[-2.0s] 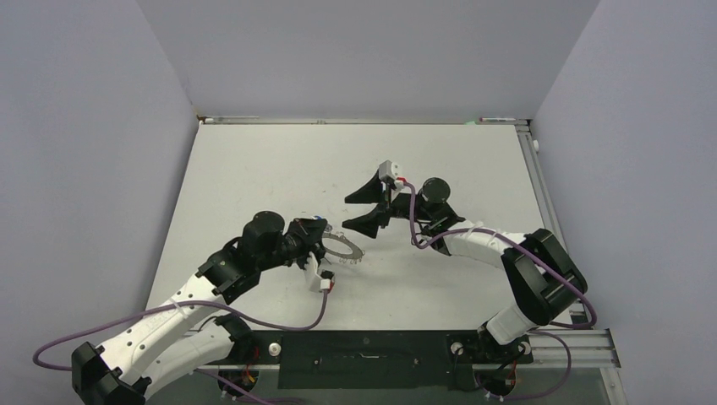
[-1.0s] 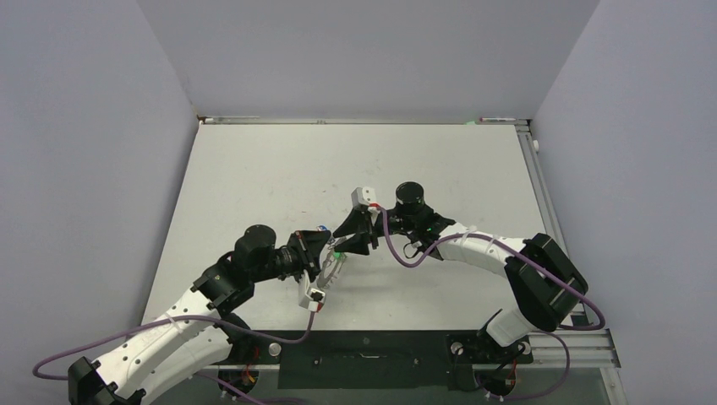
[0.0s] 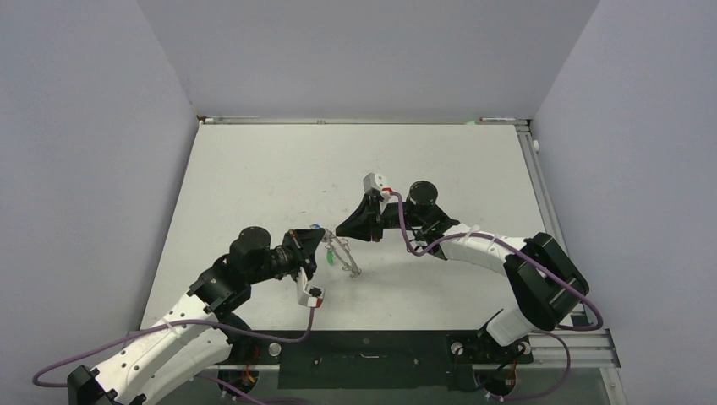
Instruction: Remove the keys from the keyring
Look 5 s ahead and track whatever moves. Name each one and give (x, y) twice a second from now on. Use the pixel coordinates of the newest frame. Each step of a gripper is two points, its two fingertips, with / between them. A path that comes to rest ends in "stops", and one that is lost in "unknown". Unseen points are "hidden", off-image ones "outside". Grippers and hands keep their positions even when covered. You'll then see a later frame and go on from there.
large metal keyring disc: (344, 255) (338, 259) (330, 266) (338, 266) (332, 267) (332, 275) (335, 274) (334, 274) stops
key with blue tag: (318, 229) (318, 233) (317, 236) (317, 237) (317, 238) (316, 243) stops
key with green tag: (330, 257) hidden hidden (325, 267) (321, 272) (320, 285) (323, 280) (319, 276) (313, 290) (314, 290) (317, 284)
robot's left gripper: (324, 232)/(324, 233) (325, 235)/(324, 236) (324, 238)/(324, 239) (324, 239)/(324, 240) (324, 240)/(324, 241) (323, 244)/(323, 245) (324, 246)/(323, 247) stops
robot's right gripper: (336, 232)/(336, 229) (335, 235)/(335, 232) (337, 244)/(337, 230) (332, 258)/(329, 242) (334, 265)/(331, 250) (333, 260)/(329, 245) (329, 264)/(324, 247) (328, 269)/(323, 256) (325, 262)/(324, 259) (329, 255)/(328, 252) (330, 256)/(330, 253)

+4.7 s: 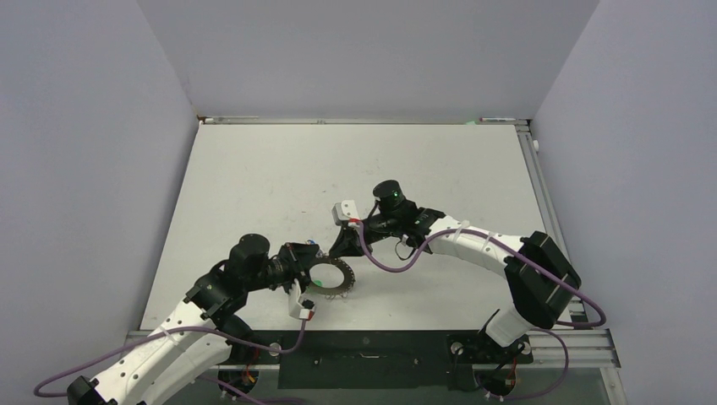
key with green tag: (317, 284) (317, 284) (316, 283) (314, 282) (317, 274) (319, 272) stops
robot's right gripper: (330, 255)/(329, 252) (332, 262)/(329, 248) (331, 261)/(327, 246) (330, 260)/(327, 245) (330, 272)/(327, 260) (331, 275)/(328, 263) (334, 262)/(332, 250) (335, 266)/(332, 250) (329, 261)/(327, 247) (328, 256)/(328, 244) (324, 253)/(324, 242)

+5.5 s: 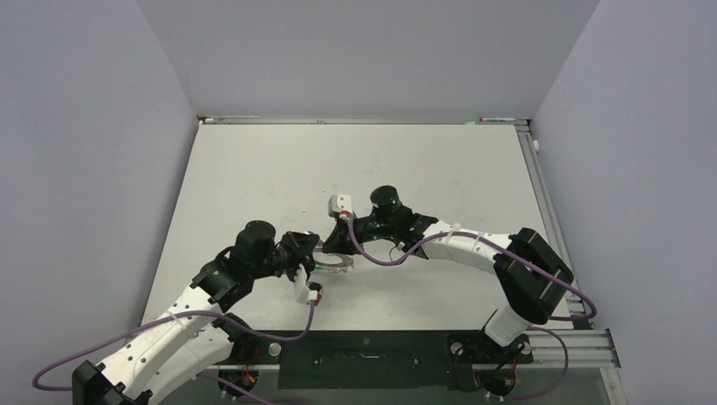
key with blue tag: (313, 238) (313, 239) (314, 244) (314, 250) (315, 254) (316, 258) (317, 263) (310, 274) (308, 286) (311, 288) hidden
robot's left gripper: (319, 237)/(318, 239) (316, 234)/(315, 235) (317, 241)/(316, 243) (319, 247)/(318, 248) (319, 253)/(318, 254) (326, 257)/(325, 258) (327, 260)/(326, 262) (331, 256)/(330, 257) stops
robot's right gripper: (323, 250)/(323, 246) (326, 249)/(326, 245) (327, 251)/(326, 248) (327, 257)/(326, 254) (327, 260)/(326, 256) (328, 263)/(328, 259) (332, 265)/(331, 261) (342, 253)/(340, 242) (343, 257)/(341, 241) (337, 255)/(337, 241) (335, 254)/(335, 241)

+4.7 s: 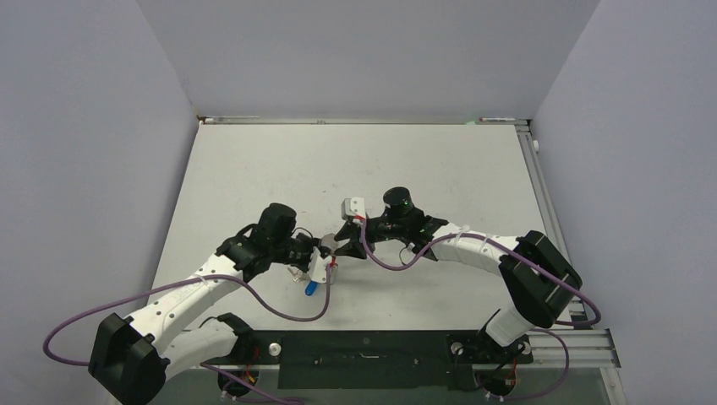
key with blue tag: (311, 286) hidden hidden hidden hidden (325, 280) (327, 283) (324, 280) (324, 276) (322, 251) (322, 237)
key with green tag: hidden hidden hidden (300, 281) (306, 279) (310, 277) (310, 276) (310, 276) (311, 277) (321, 275) (326, 278)
robot's left gripper: (331, 251)/(330, 253) (330, 250)/(330, 252) (330, 249)/(329, 251) (328, 248)/(328, 250) (321, 240)/(321, 242) (323, 244)/(323, 246) (321, 244)/(321, 246) (322, 239)/(322, 241) stops
robot's right gripper: (334, 252)/(334, 239) (336, 256)/(336, 243) (333, 260)/(333, 249) (333, 253)/(333, 249) (333, 246)/(334, 243) (331, 247)/(331, 244) (332, 249)/(332, 246) (331, 245)/(332, 242) (328, 248)/(328, 245) (336, 253)/(336, 235) (341, 241)/(341, 222)

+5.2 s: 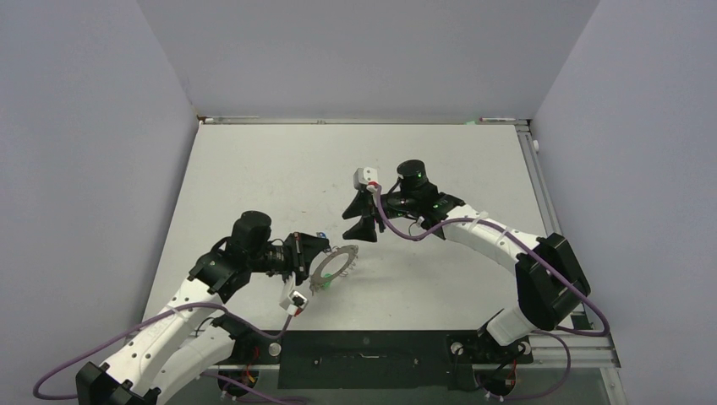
large metal keyring disc: (334, 265) (338, 272) (337, 274) (334, 275) (332, 276) (331, 275) (333, 274) (334, 273) (345, 268) (352, 266) (355, 263)
key with green tag: (326, 282) (325, 278) (331, 274) (337, 270) (342, 267) (344, 265) (346, 264) (347, 264) (350, 260) hidden hidden
robot's right gripper: (343, 236)/(342, 217) (340, 255)/(338, 237) (339, 267)/(335, 250) (337, 267)/(334, 253) (334, 262)/(334, 258) (335, 258)/(335, 254) (336, 256)/(336, 253) (339, 252)/(339, 249) (336, 248)/(337, 245) (335, 249)/(336, 247) (339, 249)/(341, 239)

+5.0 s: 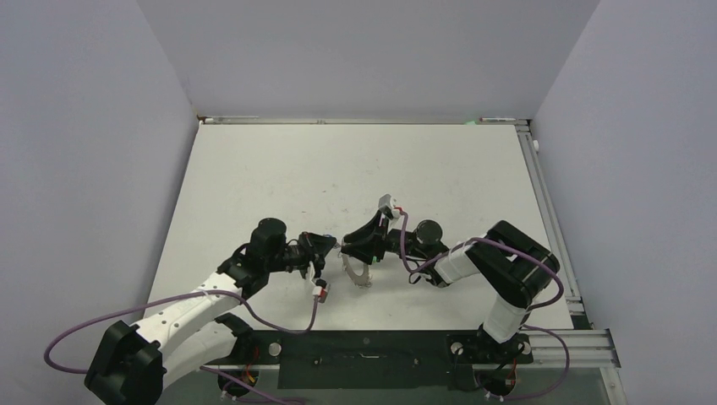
large metal keyring disc: (355, 263) (355, 265) (349, 265) (340, 266) stops
key with blue tag: (330, 239) (330, 237) (330, 235) (327, 233) (315, 229) (276, 220) (252, 223) (244, 231) stops
robot's left gripper: (336, 241)/(336, 242) (336, 237)/(335, 238) (335, 238)/(334, 239) (334, 236)/(334, 237) (315, 228)/(315, 230) (277, 210)/(278, 211) (241, 220)/(242, 220) (245, 229)/(247, 229) (236, 228)/(248, 228) (238, 193)/(266, 203) (238, 175)/(269, 179)
robot's right gripper: (341, 247)/(344, 237) (344, 246)/(345, 235) (339, 242)/(340, 233) (343, 245)/(342, 242) (351, 237)/(353, 221) (374, 212)/(388, 190) (384, 207)/(401, 186) (385, 208)/(401, 187) (385, 209)/(402, 188) (409, 191)/(431, 176) (453, 177)/(481, 171)

